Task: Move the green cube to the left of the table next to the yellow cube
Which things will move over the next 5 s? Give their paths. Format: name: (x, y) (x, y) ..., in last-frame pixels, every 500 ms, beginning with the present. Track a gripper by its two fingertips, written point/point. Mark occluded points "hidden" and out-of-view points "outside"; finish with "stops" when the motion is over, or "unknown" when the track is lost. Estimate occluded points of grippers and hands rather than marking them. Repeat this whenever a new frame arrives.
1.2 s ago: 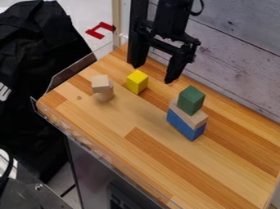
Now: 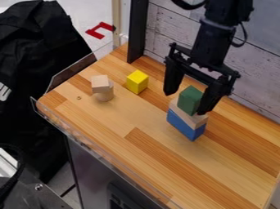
green cube: (191, 100) (191, 100) (191, 100) (191, 100) (191, 100) (190, 100) (188, 100) (169, 79) (160, 72) (156, 80) (155, 92)
black robot gripper: (168, 94)/(200, 113) (168, 84)/(201, 101) (165, 79)/(198, 94) (171, 81)/(203, 97) (170, 92)/(201, 108) (171, 99)/(196, 112) (170, 104)/(191, 116) (150, 84)/(172, 93) (142, 78)/(163, 87) (140, 85)/(159, 94) (138, 96)/(157, 105)

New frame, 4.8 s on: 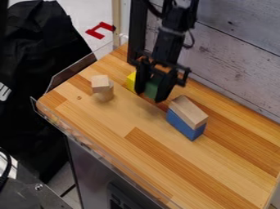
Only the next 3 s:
green cube: (155, 88) (154, 95) stops
black robot gripper: (139, 93)/(158, 102) (138, 99)/(157, 108) (137, 99)/(157, 107) (137, 98)/(156, 106) (137, 98)/(156, 106) (135, 85)/(159, 96) (133, 78)/(161, 90)

